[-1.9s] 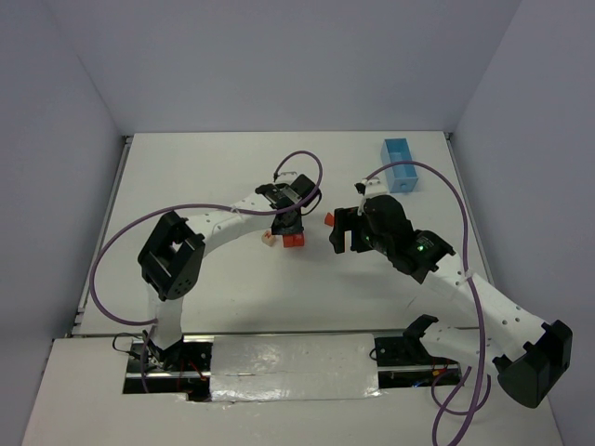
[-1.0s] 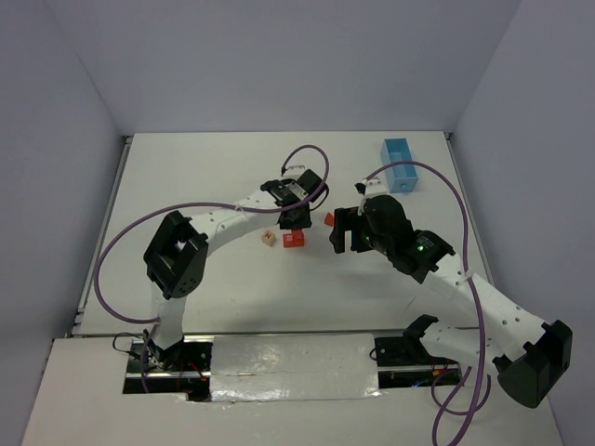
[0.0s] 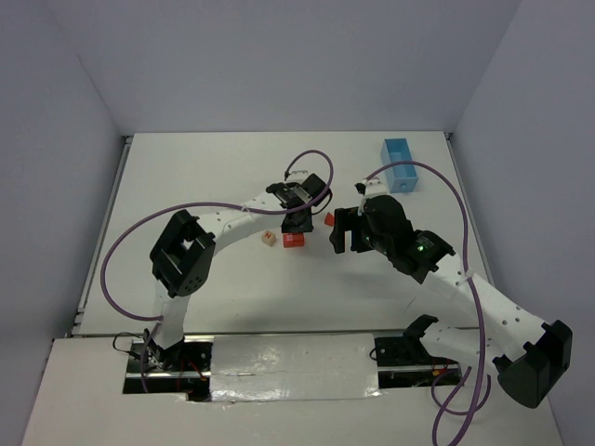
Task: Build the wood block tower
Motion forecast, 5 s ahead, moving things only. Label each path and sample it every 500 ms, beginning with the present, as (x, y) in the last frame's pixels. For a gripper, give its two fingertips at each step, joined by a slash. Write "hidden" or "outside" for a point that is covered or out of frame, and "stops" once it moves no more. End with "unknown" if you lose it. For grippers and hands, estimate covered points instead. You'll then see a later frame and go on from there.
robot's left gripper: (291, 230)/(302, 229) (292, 230)/(303, 229) (292, 229)/(303, 229) (292, 230)/(303, 229) (290, 230)/(305, 229) (289, 230)/(306, 230) (286, 225)/(307, 224) (211, 216)/(232, 208) (248, 230)/(266, 222) (251, 230)/(269, 222) (256, 233)/(272, 224)

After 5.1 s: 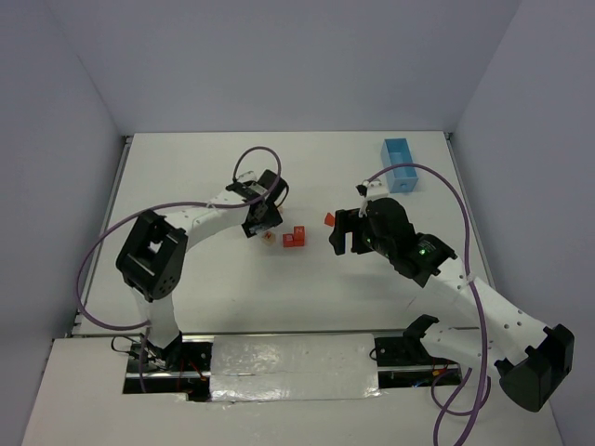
natural wood letter cube: (269, 238) (269, 238) (269, 238) (269, 238) (269, 238) (269, 238) (267, 237) (274, 229) (281, 229) (284, 232) (283, 236)
robot's left gripper: (255, 233)/(273, 224) (251, 223)/(271, 227) (255, 223)/(275, 227) (253, 236)/(268, 226) (257, 236)/(269, 226) (261, 241)/(271, 231) (261, 241)/(269, 233) (274, 223)/(280, 214) (275, 232)/(281, 223) (277, 234)/(283, 224) (276, 237)/(282, 228)

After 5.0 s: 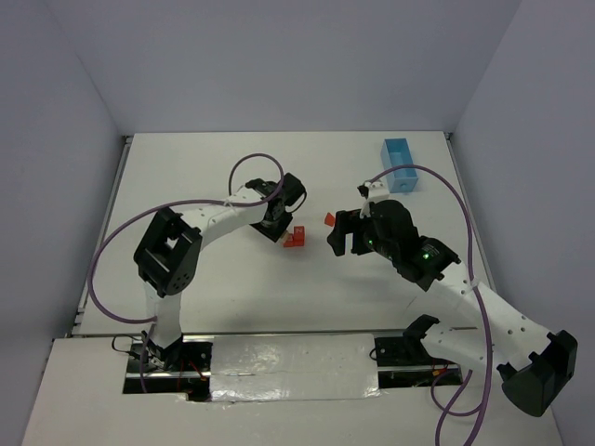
robot's left gripper: (276, 237)/(282, 228) (276, 236)/(283, 227) (277, 233)/(284, 224) (277, 234)/(284, 225) (279, 235)/(285, 226) (279, 236)/(286, 226) (277, 238)/(288, 224) (265, 231)/(285, 208) (257, 216)/(257, 216) (270, 219)/(270, 219) (275, 229)/(275, 229)

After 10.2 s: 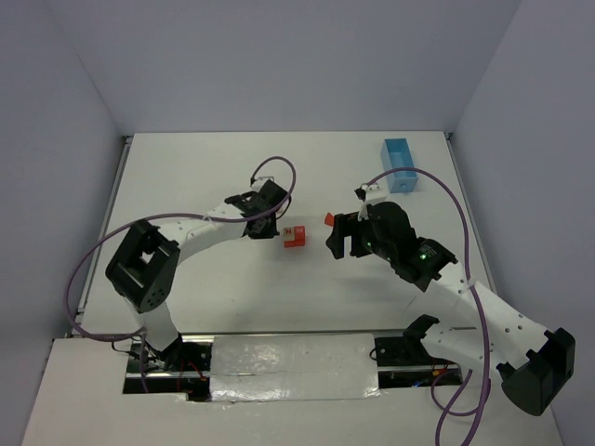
flat natural wood plank: (271, 209) (271, 209) (271, 209) (271, 210) (271, 213) hidden hidden (292, 223) (293, 228) stops
robot's left gripper: (265, 233)/(266, 233) (248, 199)/(277, 195) (253, 209)/(280, 204) (256, 212)/(279, 209) (259, 212)/(279, 210) (274, 192)/(297, 189) (279, 212)/(302, 211) (278, 224)/(300, 224) (280, 228)/(302, 227) stops

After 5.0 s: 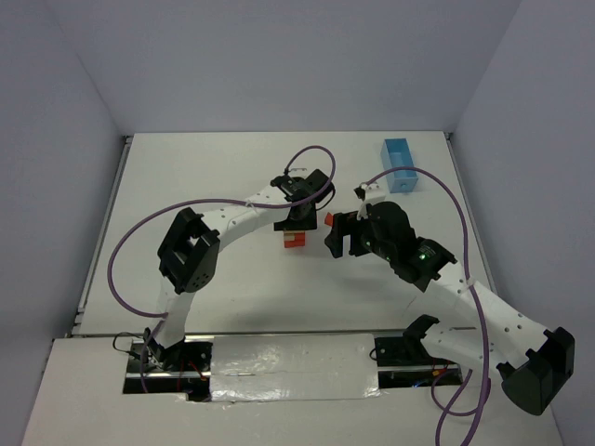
red triangular block: (330, 219) (330, 219) (330, 219) (330, 219) (331, 219) (332, 216) (333, 216) (332, 222) (334, 240) (349, 258) (352, 255)
robot's left gripper: (282, 229)/(304, 228) (282, 230)/(304, 228) (278, 230)/(306, 228) (272, 208)/(304, 204) (222, 224)/(256, 224) (216, 242)/(248, 249) (218, 242)/(250, 250) (255, 232)/(281, 246) (306, 229)/(319, 259) (327, 242)/(332, 274) (334, 239)/(337, 274)
robot's right gripper: (326, 240)/(353, 233) (326, 240)/(352, 233) (325, 241)/(352, 234) (329, 238)/(357, 231) (330, 219)/(357, 216) (321, 218)/(340, 209) (328, 214)/(337, 212) (326, 204)/(334, 201) (330, 247)/(330, 238) (344, 262)/(342, 248) (347, 258)/(345, 244)

